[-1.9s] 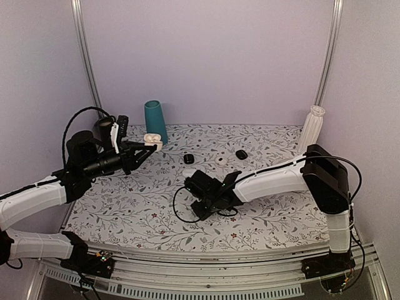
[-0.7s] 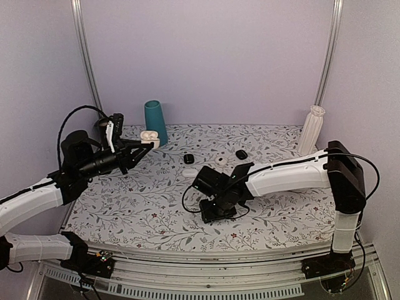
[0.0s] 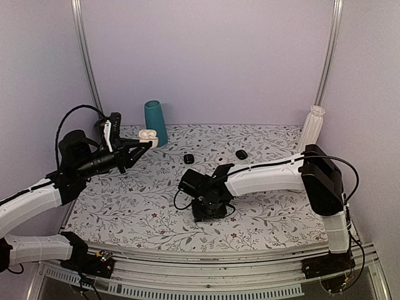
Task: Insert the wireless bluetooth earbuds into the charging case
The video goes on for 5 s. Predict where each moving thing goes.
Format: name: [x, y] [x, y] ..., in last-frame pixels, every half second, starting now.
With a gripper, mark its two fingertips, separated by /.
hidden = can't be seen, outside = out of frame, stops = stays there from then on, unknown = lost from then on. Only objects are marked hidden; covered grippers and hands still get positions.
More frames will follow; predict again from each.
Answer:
robot's right gripper: [198, 217]/[212, 215] [207, 218]/[222, 214] [217, 220]/[231, 217] [207, 217]/[219, 217] [206, 216]/[215, 217] [205, 216]/[214, 217] [201, 215]/[210, 216] [204, 210]/[213, 208] [204, 215]/[212, 212] [200, 214]/[207, 209] [200, 216]/[207, 211]

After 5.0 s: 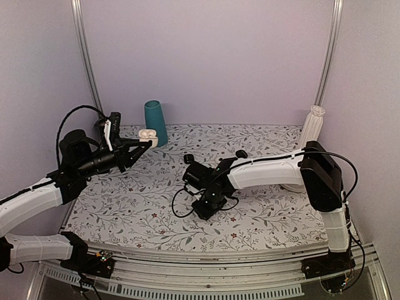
white charging case with open lid: [148, 138] [148, 138] [148, 137] [148, 137] [148, 137] [148, 138] [149, 138] [155, 143] [166, 147] [176, 148] [188, 147]
robot's left gripper: [146, 143]/[148, 145] [146, 142]/[148, 144] [146, 142]/[148, 144] [146, 142]/[148, 144] [146, 142]/[148, 144] [146, 142]/[148, 144] [147, 143]/[149, 145] [154, 147]/[156, 149] [163, 152]/[166, 154] [175, 152]/[177, 154] [187, 152]/[189, 155]
robot's right gripper: [200, 217]/[207, 212] [201, 217]/[207, 212] [202, 218]/[208, 213] [201, 218]/[207, 214] [202, 218]/[207, 214] [201, 218]/[206, 214] [202, 217]/[205, 215] [204, 213]/[207, 212] [201, 182]/[204, 182] [204, 147]/[208, 147] [196, 126]/[200, 126]

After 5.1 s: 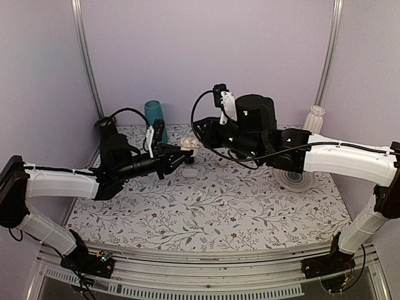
white charging case with open lid: [190, 147] [192, 145] [191, 142] [190, 139] [189, 138] [188, 137] [188, 137] [187, 136] [186, 137] [184, 138] [165, 138]
white earbud: hidden hidden hidden hidden hidden hidden hidden hidden hidden [180, 136] [162, 136]
robot's left gripper: [187, 151]/[189, 153] [192, 149]/[194, 152] [192, 146]/[194, 149] [192, 143]/[194, 146] [192, 142]/[194, 145] [190, 140]/[192, 143] [189, 139]/[192, 143] [188, 138]/[191, 141] [188, 139]/[190, 142] [182, 142]/[185, 146] [162, 142]/[165, 146]
robot's right gripper: [195, 125]/[198, 125] [189, 130]/[193, 130] [189, 129]/[192, 129] [188, 128]/[192, 128] [187, 130]/[191, 129] [185, 130]/[190, 130] [183, 131]/[190, 130] [179, 131]/[190, 129] [179, 131]/[192, 130] [195, 122]/[209, 122] [206, 144]/[219, 143]

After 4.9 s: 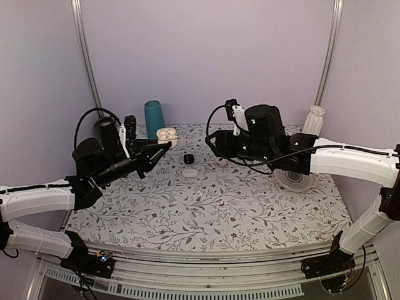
white charging case with open lid: [167, 137] [156, 139] [153, 139] [152, 138] stops
white earbud: [163, 136] [153, 137] [150, 137] [149, 137] stops
robot's left gripper: [165, 142]/[167, 145] [153, 143]/[156, 145] [151, 143]/[154, 145] [150, 143]/[153, 145] stops
robot's right gripper: [206, 140]/[220, 139] [192, 176]/[205, 174] [184, 191]/[193, 191] [184, 197]/[194, 196] [185, 199]/[195, 198] [183, 202]/[193, 200] [177, 207]/[187, 205] [178, 200]/[188, 195] [178, 193]/[185, 186] [180, 193]/[187, 189] [185, 199]/[192, 196]

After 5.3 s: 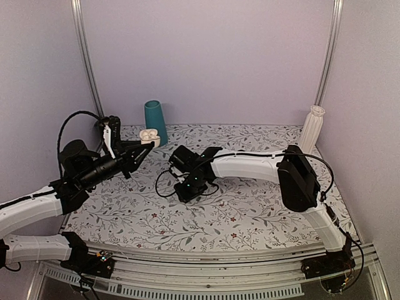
white charging case with open lid: [150, 138] [150, 138] [151, 138] [151, 138] [151, 138] [151, 138] [151, 139] [154, 141] [161, 142] [174, 142] [180, 137]
white earbud: [147, 137] [147, 137] [148, 137] [148, 137] [148, 137] [148, 137] [148, 137] [150, 140] [157, 141] [170, 140] [176, 136]
robot's left gripper: [148, 143]/[151, 145] [149, 143]/[151, 145] [149, 143]/[151, 145] [148, 142]/[151, 145] [148, 142]/[151, 145] [149, 143]/[152, 145] [149, 143]/[152, 145] [152, 145]/[155, 147] [158, 148]/[161, 151] [173, 146]/[176, 149] [179, 142]/[181, 145]
robot's right gripper: [181, 200]/[188, 196] [184, 200]/[190, 197] [183, 202]/[189, 198] [183, 203]/[189, 199] [183, 202]/[189, 199] [185, 201]/[188, 199] [187, 201]/[191, 199] [191, 179]/[195, 178] [198, 144]/[203, 144] [197, 126]/[202, 125] [188, 124]/[193, 123]

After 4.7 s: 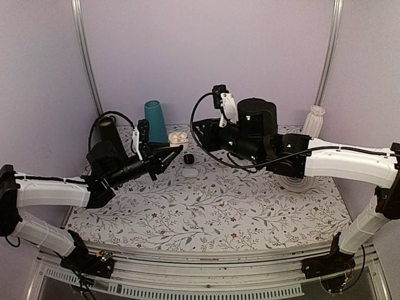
white charging case with open lid: [179, 141] [180, 137] [181, 136] [182, 136] [182, 136] [181, 134] [179, 132] [178, 131] [178, 131] [179, 132] [183, 138]
white earbud: [175, 139] [177, 135] [178, 135] [178, 134] [178, 134] [177, 133] [175, 131] [174, 130] [174, 130] [175, 131] [179, 137]
white earbud: hidden hidden hidden hidden hidden hidden hidden hidden hidden [182, 131] [188, 137]
robot's left gripper: [177, 146]/[179, 149] [181, 141]/[183, 145] [182, 141]/[184, 145] [182, 140]/[184, 144] [182, 141]/[184, 144] [181, 140]/[183, 143] [179, 137]/[181, 140] [178, 136]/[180, 139] [177, 135]/[179, 139] [177, 138]/[179, 142] [181, 144]/[182, 149]
robot's right gripper: [193, 125]/[197, 125] [188, 122]/[192, 121] [185, 124]/[190, 123] [184, 126]/[189, 125] [186, 126]/[191, 125] [185, 126]/[190, 125] [182, 127]/[189, 126] [180, 129]/[187, 127] [177, 130]/[187, 127] [192, 120]/[202, 118] [198, 123]/[204, 122]

